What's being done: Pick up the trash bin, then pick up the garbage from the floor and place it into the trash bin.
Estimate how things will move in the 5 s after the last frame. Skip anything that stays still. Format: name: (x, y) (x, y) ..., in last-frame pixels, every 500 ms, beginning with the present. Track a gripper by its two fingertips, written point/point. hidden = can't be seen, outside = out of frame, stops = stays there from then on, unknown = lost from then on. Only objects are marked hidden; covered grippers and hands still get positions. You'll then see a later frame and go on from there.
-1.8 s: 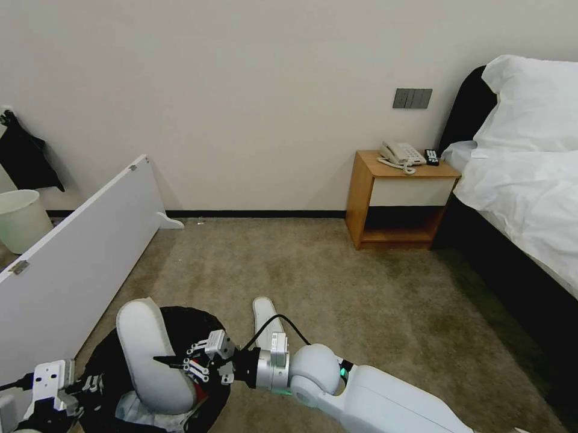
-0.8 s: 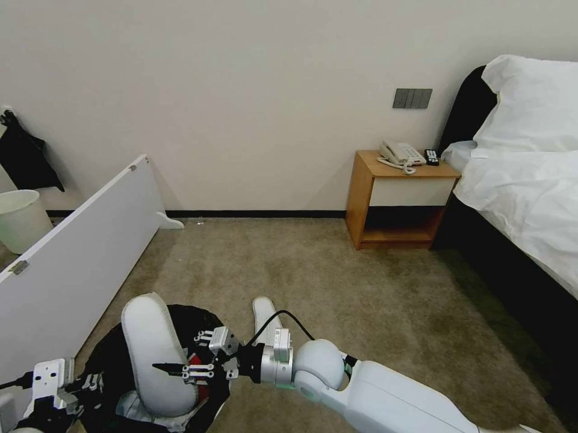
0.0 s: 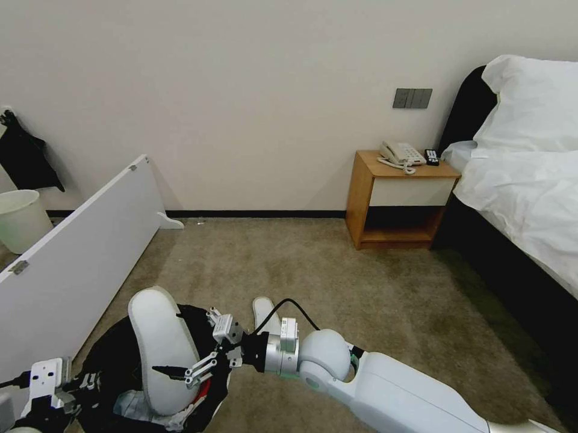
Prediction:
white slipper: (268, 327) (268, 327) (268, 327) (268, 327) (268, 327) (268, 330) (269, 338) (268, 345) (268, 354) (268, 366) (267, 375)
robot's left gripper: (100, 365)/(102, 365) (98, 366)/(100, 365) (93, 367)/(94, 366) (86, 369)/(88, 369) (90, 371)/(92, 370) (93, 368)/(95, 367) (94, 368)/(96, 368) stops
robot's right gripper: (180, 319)/(158, 371) (185, 301)/(161, 353) (238, 238)/(208, 265) (334, 260)/(304, 265) (397, 333)/(361, 338) (397, 345)/(360, 352) stops

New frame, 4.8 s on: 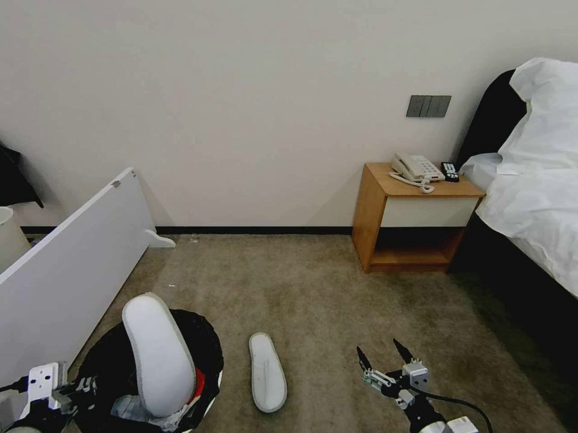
trash bin with black liner: (148, 378) (144, 376) (140, 375) (135, 373) (131, 373) stops
white slipper: (159, 355) (155, 353) (151, 351) (146, 349) (141, 349) stops
white slipper: (267, 373) (267, 377) (267, 381) (266, 384) (268, 384) (278, 383) (297, 383) stops
robot's left gripper: (96, 371)/(98, 370) (93, 373)/(95, 372) (91, 368)/(92, 368) (80, 363)/(82, 362) (76, 363)/(78, 363) (77, 365)/(79, 365) (76, 365)/(78, 365) (77, 365)/(79, 364) (74, 367)/(76, 367) stops
robot's right gripper: (395, 344)/(359, 351) (395, 344)/(359, 351) (393, 345)/(357, 354) (392, 347)/(356, 357) (392, 348)/(356, 357) (393, 348)/(357, 357) (393, 347)/(356, 356) (390, 346)/(354, 354) (350, 343)/(317, 350) (325, 346)/(291, 350) (328, 357)/(295, 361)

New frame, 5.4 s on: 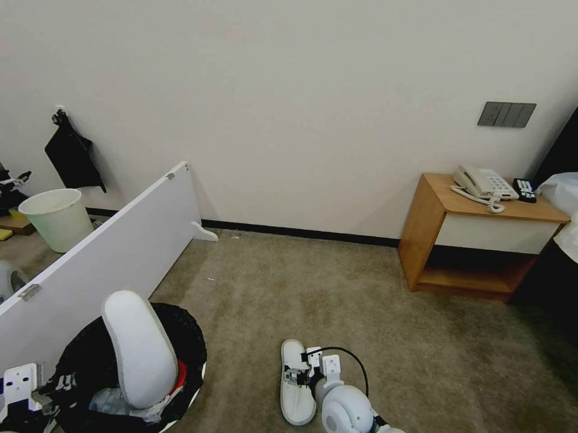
trash bin with black liner: (130, 372) (130, 370) (131, 370) (131, 369) (132, 369) (132, 368) (133, 366) (156, 369) (167, 370) (172, 370) (173, 372)
white slipper: (140, 349) (140, 348) (141, 347) (141, 346) (142, 346) (142, 345) (143, 344) (167, 344) (179, 345) (184, 345) (186, 347)
white slipper: (297, 383) (297, 383) (297, 383) (297, 383) (297, 383) (297, 384) (299, 378) (325, 311) (308, 228) (255, 183) (171, 220)
robot's left gripper: (73, 367)/(75, 366) (74, 365)/(76, 365) (74, 364)/(76, 363) (74, 363)/(76, 362) (75, 363)/(77, 362) (75, 361)/(77, 360) (75, 360)/(77, 359) (101, 357)/(103, 357) (119, 354)/(121, 354) stops
robot's right gripper: (318, 364)/(286, 368) (314, 361)/(283, 365) (308, 365)/(277, 368) (308, 372)/(278, 374) (302, 379)/(287, 380) (300, 386)/(300, 386) (302, 381)/(302, 381) (332, 317)/(332, 317) (333, 246)/(332, 246) (276, 215)/(276, 215) (185, 255)/(184, 255)

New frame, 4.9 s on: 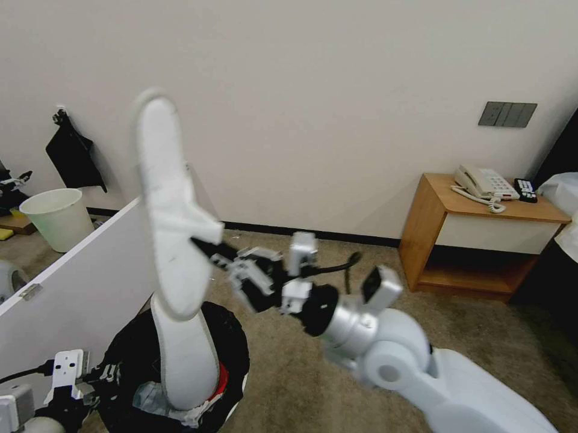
white slipper: (186, 347) (187, 348) (186, 347) (185, 345) (185, 344) (185, 342) (185, 341) (184, 340) (180, 338) (178, 334) (184, 332)
white slipper: (174, 209) (156, 262) (165, 295) (174, 328) (171, 350) (167, 358) (168, 359) (167, 358) (163, 355) (162, 352) (167, 350)
robot's left gripper: (121, 355)/(123, 355) (121, 356)/(123, 355) (122, 354)/(124, 354) (121, 354)/(123, 353) (121, 353)/(122, 353) (120, 352)/(122, 352) (120, 351)/(122, 351) (119, 352)/(121, 352) (113, 349)/(115, 349) (115, 346)/(117, 346) (121, 342)/(123, 342)
robot's right gripper: (199, 244)/(199, 244) (183, 288)/(182, 288) (199, 328)/(199, 328) (199, 347)/(198, 347) (199, 357)/(199, 358) (206, 350)/(191, 371) (215, 338)/(186, 380) (234, 292)/(203, 329) (320, 234)/(287, 249) (380, 241)/(342, 250) (421, 265)/(375, 274)

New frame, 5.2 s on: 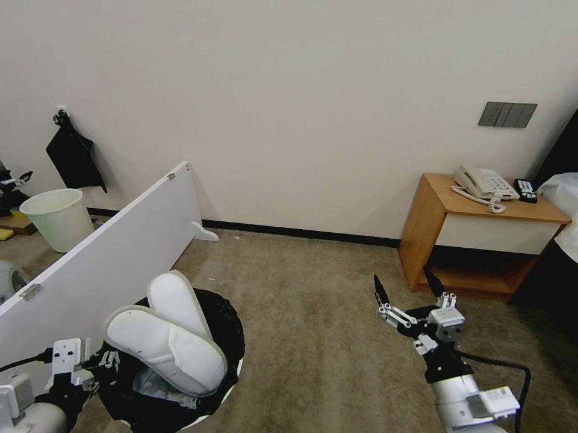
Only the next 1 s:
robot's right gripper: (425, 273)/(376, 281) (384, 277)/(338, 285) (373, 276)/(328, 284)

